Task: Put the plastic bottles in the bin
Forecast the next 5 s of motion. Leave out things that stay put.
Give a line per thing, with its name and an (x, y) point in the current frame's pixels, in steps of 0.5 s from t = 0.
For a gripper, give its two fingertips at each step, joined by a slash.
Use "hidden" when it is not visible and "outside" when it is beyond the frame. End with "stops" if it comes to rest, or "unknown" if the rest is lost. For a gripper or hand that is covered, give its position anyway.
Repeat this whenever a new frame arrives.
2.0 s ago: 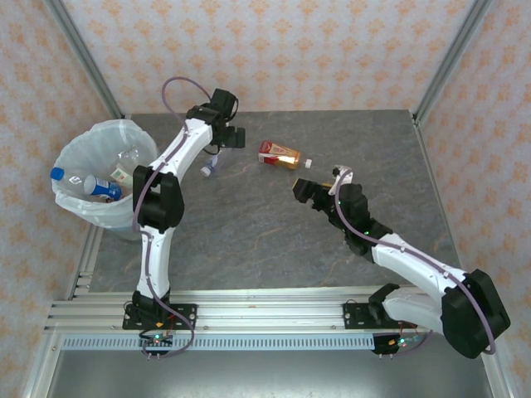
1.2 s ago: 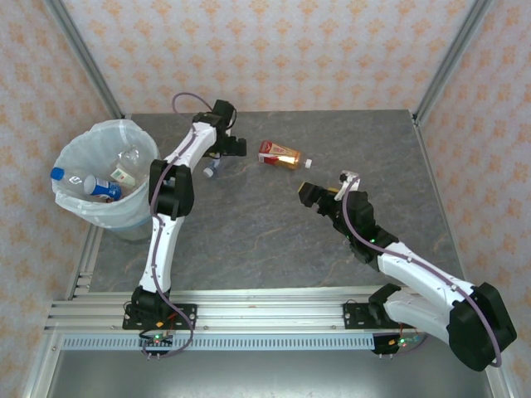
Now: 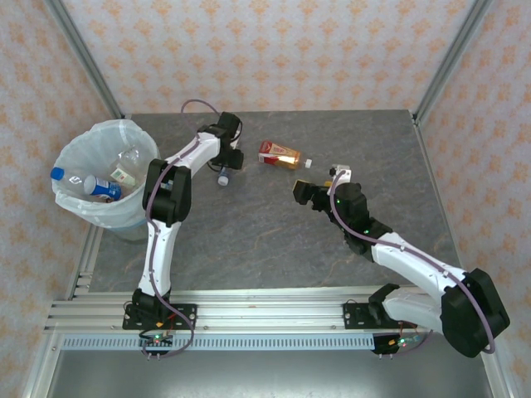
clear plastic bottle with white cap: (230, 156) (227, 155) (224, 149) (222, 140) (205, 134) (177, 130) (106, 139) (114, 164) hidden hidden hidden
robot's left gripper: (224, 163)/(236, 165) (222, 159)/(234, 161) (220, 159)/(232, 160) (221, 138)/(234, 138) (211, 137)/(224, 135) (169, 132)/(184, 128) (98, 145)/(111, 135) (85, 157)/(110, 136) (124, 134)/(156, 116) (175, 134)/(204, 123) (182, 138)/(210, 128)
robot's right gripper: (299, 182)/(325, 183) (298, 183)/(325, 183) (299, 179)/(325, 178) (297, 174)/(322, 174) (297, 170)/(322, 170) (291, 168)/(316, 167) (291, 167)/(317, 167) (292, 166)/(317, 166) (295, 166)/(321, 166) (295, 171)/(321, 165) (301, 172)/(322, 158)

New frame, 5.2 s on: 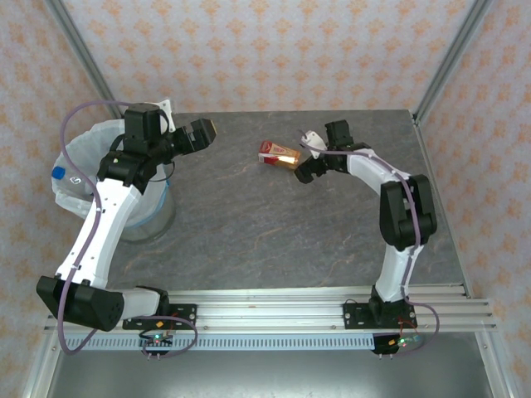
amber bottle with red label: (283, 156) (283, 156) (280, 158) (280, 168) (281, 169) (266, 176) (267, 172) (264, 171) (261, 168) (250, 164) (239, 160)
robot's left gripper: (182, 137)/(210, 128) (181, 141)/(209, 132) (181, 140)/(209, 132) (181, 143)/(210, 134) (193, 148)/(218, 140) (207, 159)/(231, 150) (234, 162)/(258, 157) (247, 158)/(265, 154) (251, 152)/(265, 148) (250, 151)/(264, 147) (235, 148)/(250, 144)
robot's right gripper: (299, 173)/(317, 157) (291, 170)/(303, 152) (287, 174)/(294, 161) (288, 184)/(294, 171) (288, 187)/(296, 173) (268, 197)/(280, 185) (261, 191)/(275, 181) (257, 192)/(271, 181) (254, 190)/(267, 180) (252, 191)/(268, 179) (262, 193)/(285, 173)

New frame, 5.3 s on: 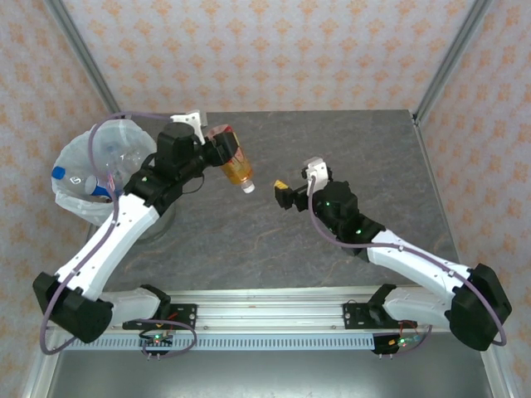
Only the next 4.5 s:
clear plastic bottle with white cap: (114, 164) hidden hidden hidden hidden hidden hidden hidden (104, 165) (96, 166)
amber bottle with red label: (232, 158) (182, 156) (124, 157) (122, 168) (119, 179) (120, 177) (121, 177) (118, 174) (114, 173) (110, 173)
bin with white liner: (112, 180) (112, 180) (112, 180) (112, 180) (112, 180) (112, 180) (111, 180) (108, 180) (103, 180) (92, 181)
robot's left gripper: (216, 141)/(232, 137) (159, 140)/(180, 136) (91, 143)/(117, 133) (69, 156)/(93, 144) (79, 174)/(110, 151) (91, 155)/(120, 131) (180, 140)/(211, 137) (205, 165)/(237, 170) (164, 185)/(194, 187) (161, 183)/(191, 182)
robot's right gripper: (279, 181)/(308, 168) (296, 173)/(327, 171) (299, 173)/(329, 172) (296, 174)/(326, 172) (295, 173)/(326, 172) (295, 173)/(326, 172) (298, 172)/(328, 172) (328, 171)/(360, 175) (369, 179)/(399, 187) (360, 185)/(389, 190)

